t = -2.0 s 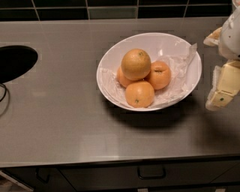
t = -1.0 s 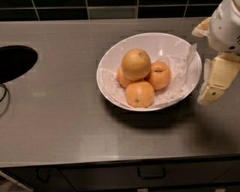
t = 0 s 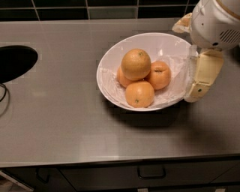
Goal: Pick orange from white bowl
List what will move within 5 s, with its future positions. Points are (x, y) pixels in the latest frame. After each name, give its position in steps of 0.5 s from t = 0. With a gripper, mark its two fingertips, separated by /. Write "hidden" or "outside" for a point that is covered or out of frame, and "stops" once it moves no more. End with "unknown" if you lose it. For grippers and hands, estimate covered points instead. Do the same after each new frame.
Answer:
robot gripper: (174, 29)/(189, 99) (163, 28)/(179, 94) (147, 28)/(166, 87) (140, 34)/(159, 87) (135, 39)/(153, 86) (131, 44)/(148, 86) (128, 45)/(145, 86) (127, 47)/(143, 86) (125, 49)/(141, 85) (122, 50)/(138, 85) (120, 51)/(136, 84)

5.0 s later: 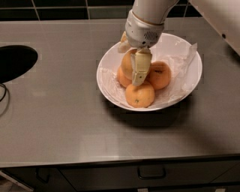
robot gripper: (120, 51)/(136, 84) (120, 52)/(135, 84) (119, 52)/(135, 84) (119, 54)/(134, 83) (120, 54)/(133, 81) (121, 55)/(133, 81) (123, 55)/(135, 81) (125, 55)/(136, 81) (126, 55)/(136, 80) (126, 55)/(136, 80) (128, 53)/(138, 79)

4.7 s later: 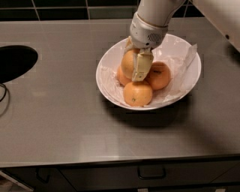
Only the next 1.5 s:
orange: (136, 64) (139, 62) (142, 57) (144, 52)
robot gripper: (126, 55)/(136, 80) (129, 52)/(138, 79) (132, 46)/(141, 76) (133, 40)/(142, 73)

